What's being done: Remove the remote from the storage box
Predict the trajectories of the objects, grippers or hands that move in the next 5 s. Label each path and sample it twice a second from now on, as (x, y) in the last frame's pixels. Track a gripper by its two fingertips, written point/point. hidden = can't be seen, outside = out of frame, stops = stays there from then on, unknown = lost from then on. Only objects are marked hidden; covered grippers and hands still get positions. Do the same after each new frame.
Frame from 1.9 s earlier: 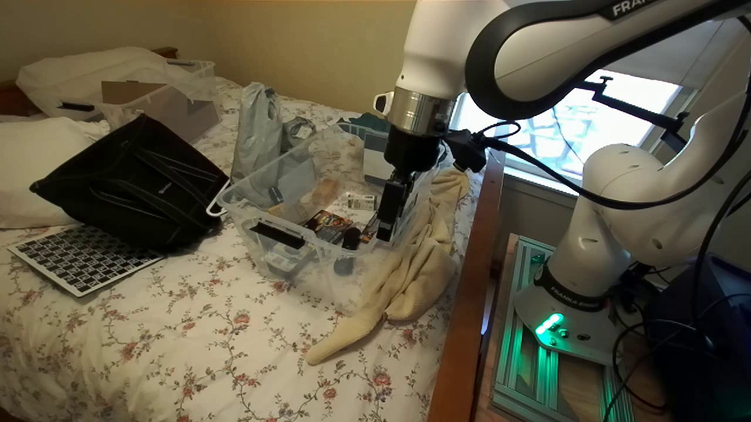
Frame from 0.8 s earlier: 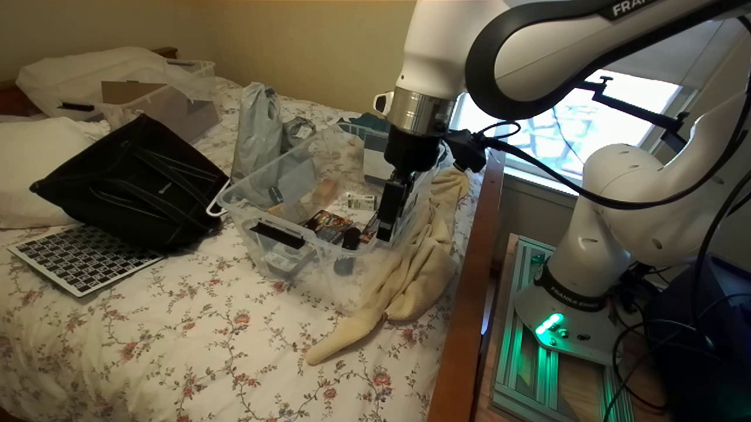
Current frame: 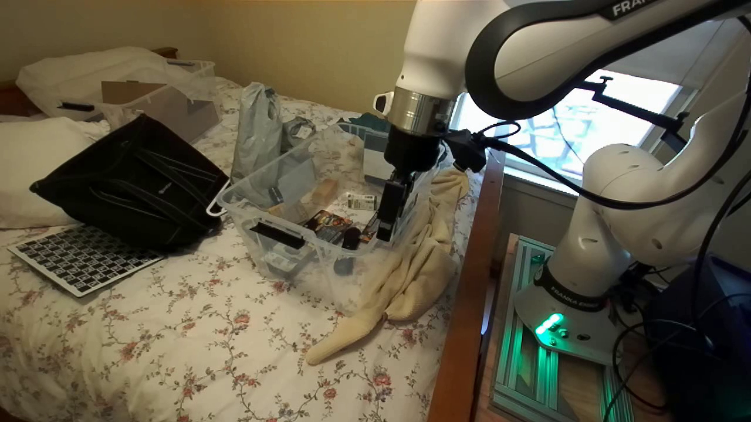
gripper: (395, 215)/(383, 237) (395, 215)/(383, 236) (395, 215)/(383, 236) (395, 215)/(383, 236) (395, 215)/(383, 236) (395, 197)/(374, 216) (380, 178)/(350, 193) (368, 192)/(336, 204) (367, 193)/(335, 204) (364, 198)/(330, 200) (353, 208)/(320, 206)

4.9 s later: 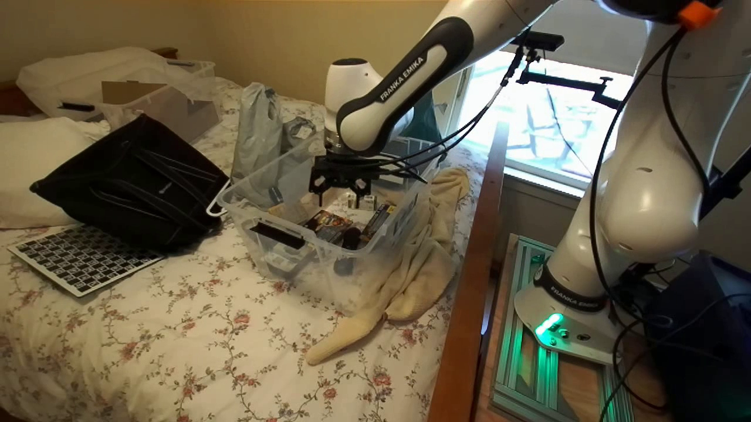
gripper: (355, 205)/(322, 204) (352, 211)/(320, 208) (357, 215)/(327, 211) (353, 226)/(324, 221) (357, 235)/(330, 231) (361, 243)/(334, 241) (356, 244)/(336, 242) (362, 243)/(335, 240) (363, 241)/(336, 239) stops

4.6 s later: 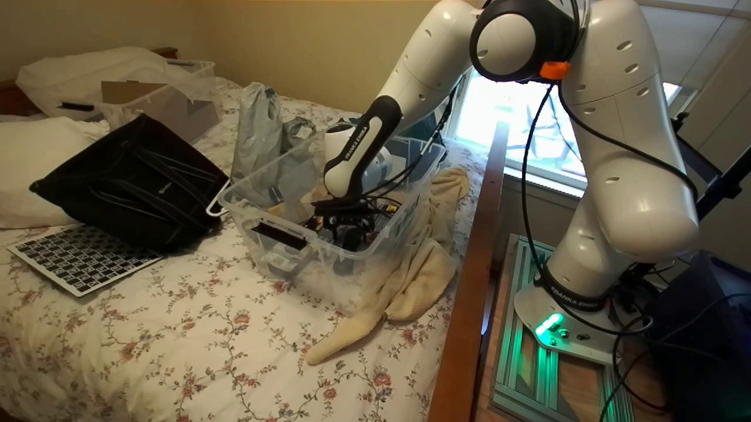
black remote: (347, 252) (348, 252) (348, 253) (348, 253) (345, 249) (343, 238) (342, 226) (340, 214) (337, 200) (324, 174) (323, 172)
gripper: (365, 240)/(337, 239) (368, 241)/(341, 241) (364, 247)/(341, 248) (357, 250)/(342, 250) (355, 250)/(339, 249) (352, 243)/(337, 242) (352, 231)/(336, 229) (355, 222)/(338, 220) (347, 197)/(330, 193) (332, 166)/(314, 161) (333, 168)/(315, 162)

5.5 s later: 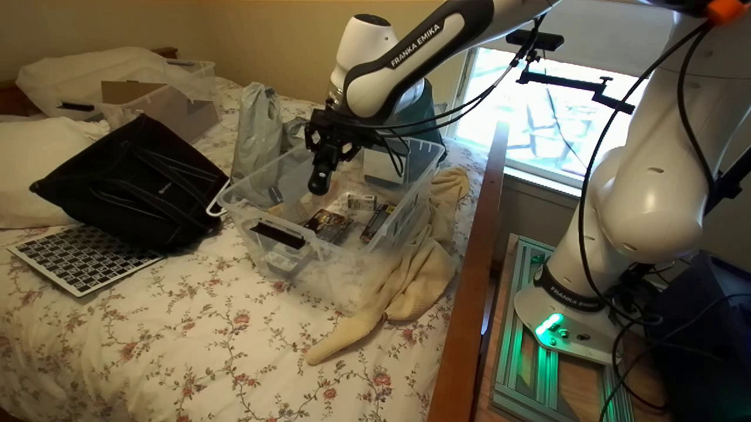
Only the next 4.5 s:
black remote: (323, 172) (316, 156) (301, 146) (283, 143) (272, 142) (271, 142) (266, 145) (261, 146) (269, 198) (266, 216)
gripper: (333, 168)/(315, 162) (326, 153)/(308, 148) (310, 139)/(291, 135) (292, 142)/(272, 138) (281, 142)/(263, 137) (282, 143)/(263, 138) (278, 148)/(261, 141) (271, 149)/(255, 141) (273, 146)/(245, 130) (275, 139)/(246, 124)

